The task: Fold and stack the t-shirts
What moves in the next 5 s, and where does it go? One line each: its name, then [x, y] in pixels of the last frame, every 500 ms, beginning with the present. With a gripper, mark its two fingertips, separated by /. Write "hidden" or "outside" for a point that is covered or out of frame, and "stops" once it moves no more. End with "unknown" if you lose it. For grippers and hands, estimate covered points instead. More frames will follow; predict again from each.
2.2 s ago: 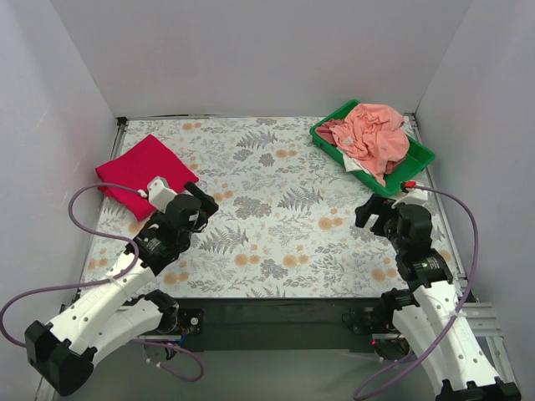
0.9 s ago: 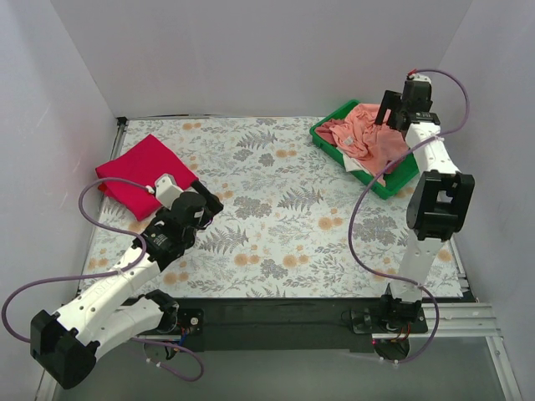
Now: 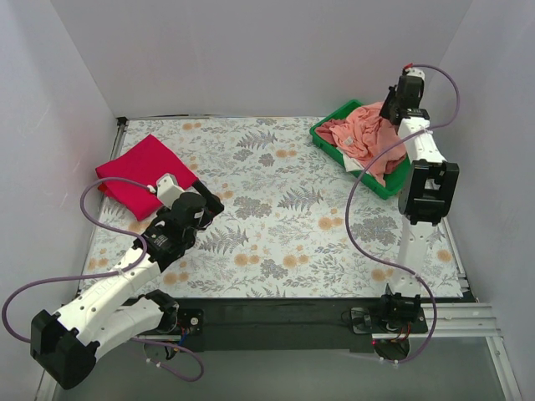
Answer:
salmon pink t-shirt: [372, 136] [386, 115] [364, 109] [313, 149] [295, 221] [294, 226] [296, 226] [299, 225] [286, 225] [270, 227] [267, 227]
robot's left gripper: [193, 215]/[217, 197] [196, 215]/[220, 197] [197, 213]/[219, 195] [194, 224]/[214, 203] [204, 238]/[226, 219] [242, 261]/[268, 252] [268, 263]/[289, 260] [287, 259]/[289, 259] [229, 230]/[231, 229] [203, 236]/[205, 235] [203, 238]/[205, 237]
robot's right gripper: [386, 109]/[386, 109] [412, 58]/[412, 58] [384, 32]/[384, 32] [308, 112]/[308, 112] [339, 216]/[353, 218] [351, 207]/[380, 215] [355, 212]/[384, 220] [357, 216]/[386, 224] [349, 223]/[377, 229] [331, 233]/[356, 236] [321, 215]/[341, 218]

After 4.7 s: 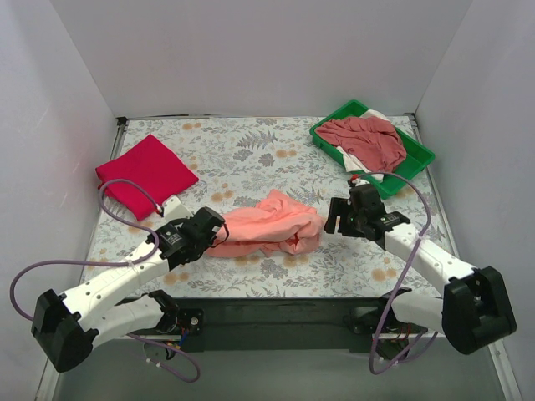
salmon pink t-shirt: [267, 227] [266, 227] [265, 226] [267, 222] [278, 198] [300, 179] [283, 193] [268, 224] [261, 224] stops
robot's left gripper: [203, 238]/[205, 236] [203, 238]/[205, 237] [204, 239]/[205, 237] [202, 238]/[204, 236] [208, 186]/[210, 185] [176, 101]/[177, 100] [109, 114]/[110, 115] [182, 136]/[184, 134] [185, 195]/[207, 178] [189, 209]/[210, 190] [201, 228]/[221, 208]
robot's right gripper: [325, 227]/[347, 229] [319, 216]/[336, 220] [310, 222]/[316, 224] [316, 209]/[316, 209] [356, 165]/[356, 165] [451, 99]/[451, 99] [472, 129]/[472, 129] [340, 113]/[340, 113] [302, 173]/[325, 169] [309, 203]/[332, 200] [296, 234]/[320, 229]

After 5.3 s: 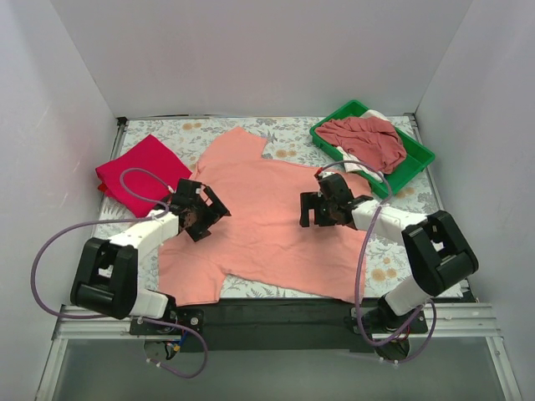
salmon pink t-shirt: [262, 221] [277, 207] [280, 199] stops
robot's left gripper: [210, 233]/[230, 215] [232, 215]/[252, 199] [238, 206]/[259, 191] [218, 237]/[242, 220] [192, 280]/[214, 258] [196, 279]/[207, 269] [201, 270]/[203, 269] [188, 253]/[189, 251] [195, 241]/[196, 239] stops
robot's right gripper: [302, 222]/[326, 220] [317, 195]/[342, 196] [319, 188]/[343, 188] [327, 198]/[353, 198] [340, 205]/[367, 209] [341, 206]/[368, 210] [342, 207]/[369, 212] [346, 220]/[372, 228] [363, 233]/[387, 249] [359, 250]/[382, 268] [363, 242]/[384, 261]

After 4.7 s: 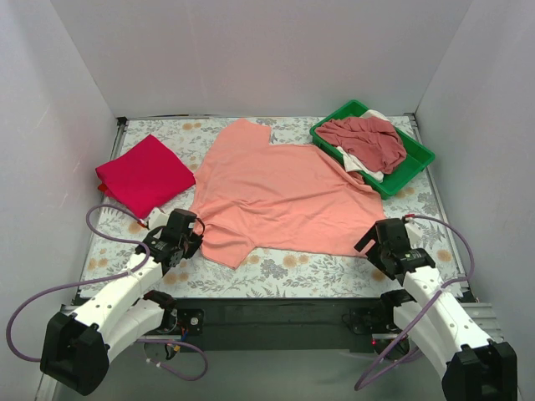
salmon pink t-shirt: [279, 198] [279, 198] [279, 198] [280, 198] [276, 184] [278, 162] [263, 180] [257, 230] [263, 251] [274, 253] [273, 249]
robot's left gripper: [198, 241]/[199, 240] [198, 242]/[199, 241] [198, 243]/[199, 241] [197, 242]/[198, 240] [196, 194]/[197, 193] [166, 127]/[167, 125] [69, 104]/[70, 104] [34, 111]/[34, 111] [202, 133]/[204, 132] [216, 155]/[217, 155] [210, 146]/[212, 146]
robot's right gripper: [360, 247]/[382, 266] [369, 242]/[385, 257] [376, 249]/[381, 254] [380, 252]/[380, 252] [390, 201]/[390, 201] [420, 153]/[420, 153] [474, 143]/[474, 143] [472, 148]/[472, 148] [386, 181]/[386, 181] [374, 188]/[374, 188] [373, 181]/[373, 181]

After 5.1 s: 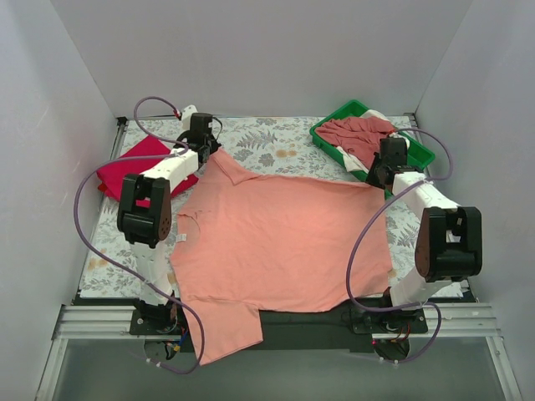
salmon pink t-shirt: [273, 248] [272, 248] [273, 247] [273, 248] [274, 254] [274, 258] [274, 259] stops
robot's left gripper: [210, 146]/[211, 145] [214, 149]/[216, 149] [215, 155]/[217, 154] [209, 172]/[210, 171] [209, 196]/[210, 195] [206, 207]/[207, 206] [207, 226]/[208, 225] [205, 237]/[206, 236] [205, 239]/[206, 238] [206, 239]/[207, 238] [204, 231]/[205, 229]
robot's right gripper: [373, 181]/[373, 181] [368, 176]/[368, 176] [370, 174]/[370, 174] [373, 174]/[373, 174] [374, 175]/[374, 175] [377, 174]/[377, 174] [376, 178]/[376, 178] [378, 196]/[378, 196] [378, 214]/[391, 216] [312, 227]/[326, 221] [237, 263]/[246, 251]

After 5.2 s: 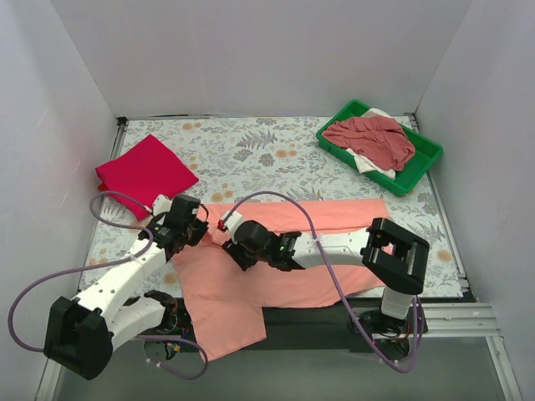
salmon pink t-shirt: [273, 262] [273, 262] [273, 262] [273, 262] [273, 262] [273, 262] [273, 261] [274, 257] [276, 243] [277, 231] [277, 231]
robot's left gripper: [204, 229]/[206, 228] [205, 222]/[206, 221] [206, 222]/[207, 221] [207, 232]/[209, 231] [211, 259]/[213, 258] [201, 276]/[221, 254] [212, 240]/[233, 219] [210, 223]/[229, 204] [212, 207]/[231, 189] [214, 195]/[232, 176] [206, 197]/[226, 178]
robot's right gripper: [233, 258]/[243, 247] [234, 250]/[241, 243] [242, 245]/[242, 245] [248, 247]/[248, 247] [259, 259]/[259, 259] [253, 270]/[268, 251] [302, 221]/[328, 216] [338, 208]/[362, 211] [346, 191]/[369, 196] [348, 182]/[371, 189] [348, 182]/[372, 188]

